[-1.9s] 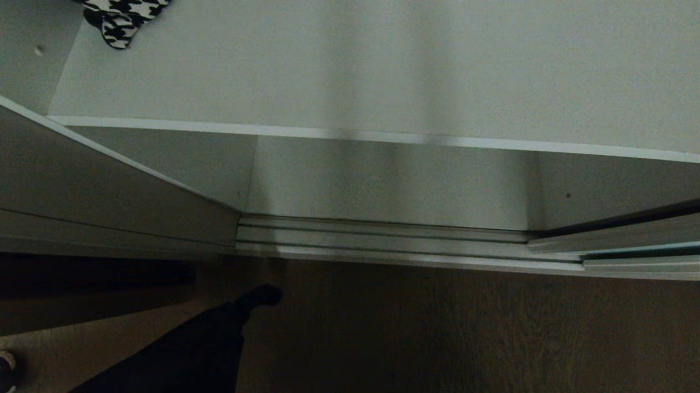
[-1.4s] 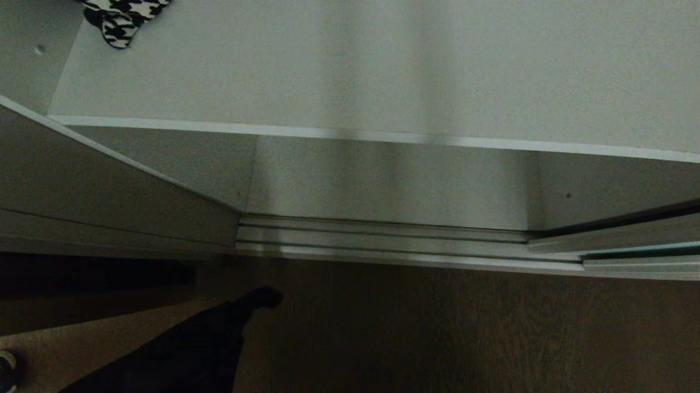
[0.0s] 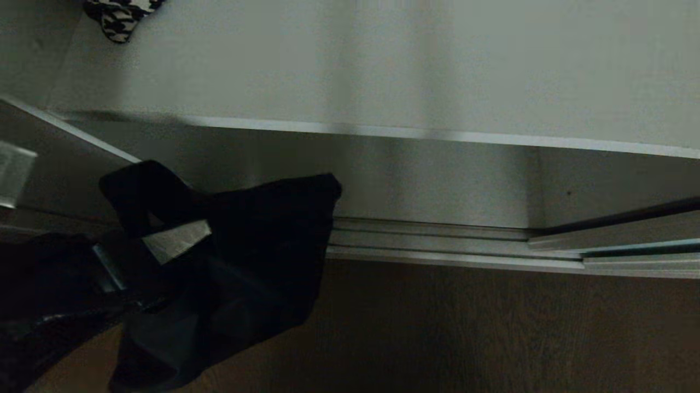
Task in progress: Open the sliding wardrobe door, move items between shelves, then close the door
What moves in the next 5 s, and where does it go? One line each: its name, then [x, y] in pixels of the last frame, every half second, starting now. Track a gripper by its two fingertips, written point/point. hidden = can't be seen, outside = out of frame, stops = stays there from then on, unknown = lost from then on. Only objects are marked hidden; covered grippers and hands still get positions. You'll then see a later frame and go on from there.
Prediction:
black bag with strap: [224, 273] [224, 306] [248, 337] [277, 322] [299, 304] [305, 295] [307, 283] [308, 265] [307, 243] [305, 214] [313, 189]
robot's left gripper: [196, 220]/[201, 219] [196, 285]/[202, 286] [214, 336]/[220, 337] [270, 315]/[276, 315] [296, 265]/[302, 263] [319, 248]/[325, 246] [318, 221]/[323, 219] [331, 190]/[335, 187] [331, 154]/[335, 151] [335, 118]/[339, 115] [327, 82]/[331, 80]

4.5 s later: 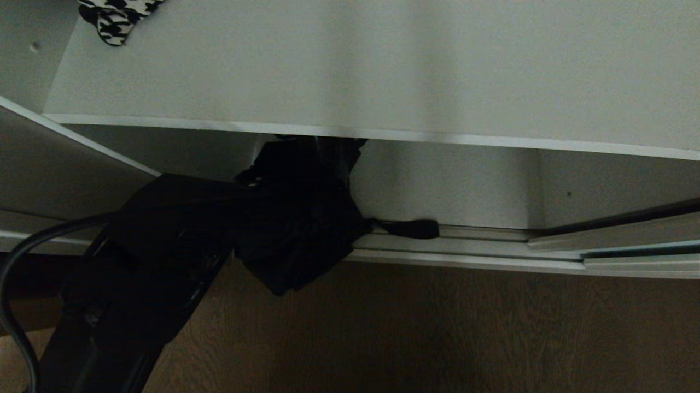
black bag with strap: [304, 216] [313, 190] [313, 172] [309, 161] [311, 155] [314, 151] [308, 151] [303, 151] [300, 150] [297, 149] [294, 149]
robot's left gripper: [335, 120]/[339, 117] [327, 85]/[332, 83] [319, 47]/[324, 44] [304, 26]/[309, 23] [334, 83]/[339, 82] [330, 97]/[351, 94] [314, 83]/[357, 75] [308, 68]/[356, 51] [323, 65]/[378, 50] [337, 95]/[394, 85] [355, 147]/[405, 150]

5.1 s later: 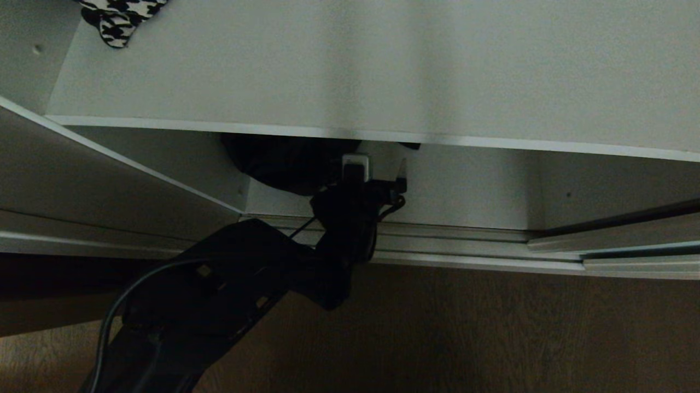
robot's left gripper: [356, 151]/[405, 156] [345, 154]/[398, 159] [334, 205]/[350, 208] [293, 243]/[294, 243] [157, 247]/[158, 247] outside outside outside outside stops

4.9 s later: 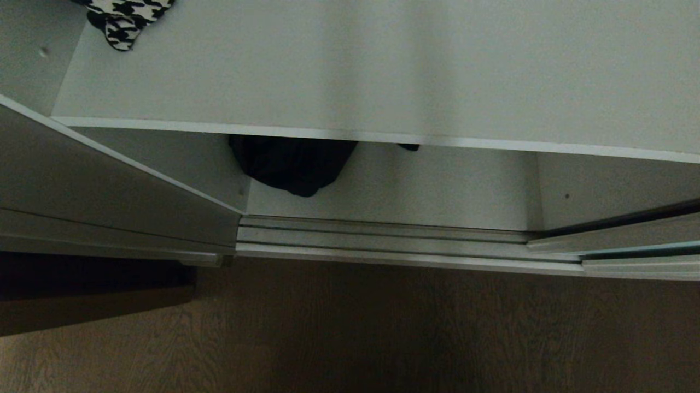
black bag with strap: [294, 151] [294, 151] [295, 152] [300, 163] [307, 180] [313, 196] [317, 213] [318, 219] stops
light blue sliding wardrobe door: [650, 265] [650, 265] [649, 266] [647, 272] [646, 278] [645, 283] stops

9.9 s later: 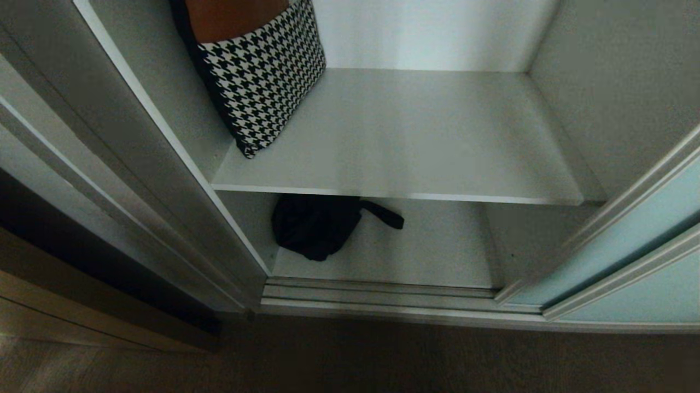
light blue sliding wardrobe door: [643, 288] [643, 288] [643, 288] [642, 286] [640, 282] [632, 269] [624, 252] [620, 238] [618, 232] [616, 226] [616, 224]

